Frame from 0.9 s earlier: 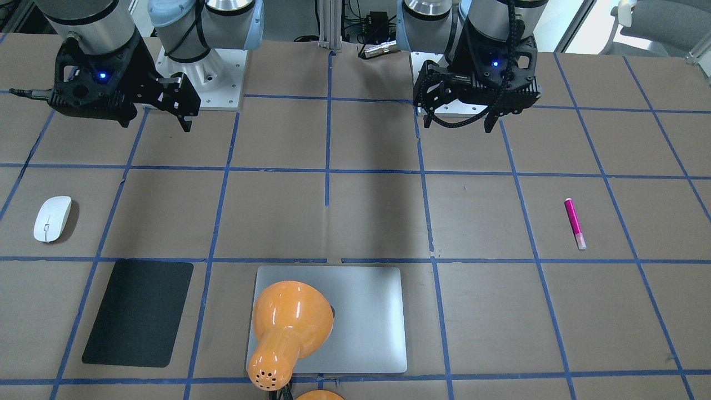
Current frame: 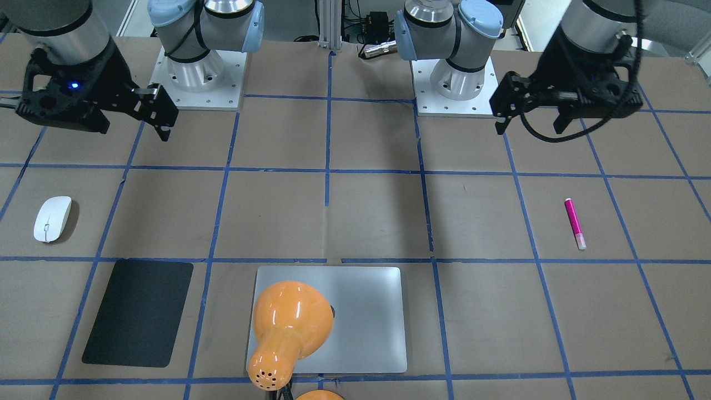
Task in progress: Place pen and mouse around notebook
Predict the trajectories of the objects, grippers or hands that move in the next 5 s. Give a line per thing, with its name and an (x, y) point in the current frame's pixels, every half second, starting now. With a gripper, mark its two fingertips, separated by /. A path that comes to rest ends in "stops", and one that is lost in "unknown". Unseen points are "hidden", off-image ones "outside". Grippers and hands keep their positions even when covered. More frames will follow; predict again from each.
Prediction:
pink pen: (574, 223) (574, 223) (574, 223) (574, 223) (573, 223) (570, 220) (566, 217) (521, 213) (442, 208) (370, 204) (335, 209)
white computer mouse: (52, 219) (52, 219) (52, 219) (52, 219) (52, 219) (52, 219) (52, 219) (48, 219) (40, 220) (36, 226) (57, 261)
robot's left gripper: (555, 131)/(502, 131) (616, 157)/(570, 154) (617, 196)/(575, 190) (596, 214)/(559, 209) (591, 221)/(559, 219) (579, 223)/(563, 222) (572, 218)/(566, 219) (531, 210)/(526, 214) (445, 204)/(441, 209) (367, 202)/(365, 208) (334, 206)/(333, 212)
robot's right gripper: (162, 138)/(107, 131) (70, 160)/(16, 154) (45, 202)/outside (57, 214)/(12, 211) (54, 219)/(11, 217) (67, 223)/(26, 223) (76, 216)/(37, 217) (77, 216)/(40, 216) (68, 213)/(42, 213) (56, 220)/(28, 220) (82, 255)/(52, 254)

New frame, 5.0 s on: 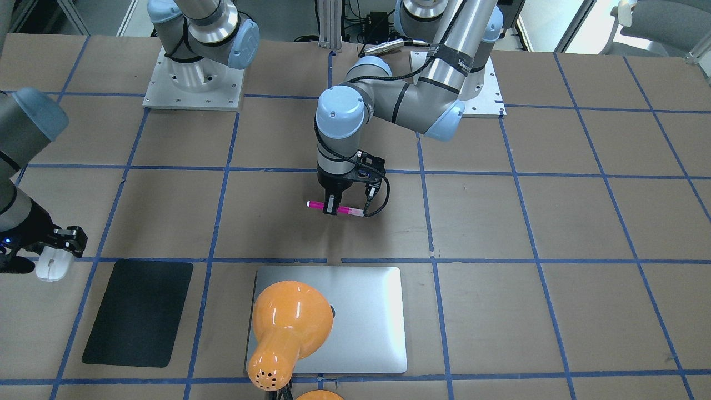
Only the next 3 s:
white computer mouse: (54, 259) (97, 297) (122, 310) (128, 313) (130, 315) stops
robot's left gripper: (335, 206)/(334, 212) (332, 202)/(328, 215) (340, 185)/(324, 214) (383, 152)/(347, 173) (458, 131)/(411, 136) (501, 126)/(451, 124) (514, 136)/(462, 135)
robot's right gripper: (79, 252)/(49, 252) (120, 290)/(90, 289) (146, 303)/(118, 301) (152, 309)/(124, 308) (155, 311)/(112, 309) (147, 286)/(100, 284) (145, 198)/(92, 195)

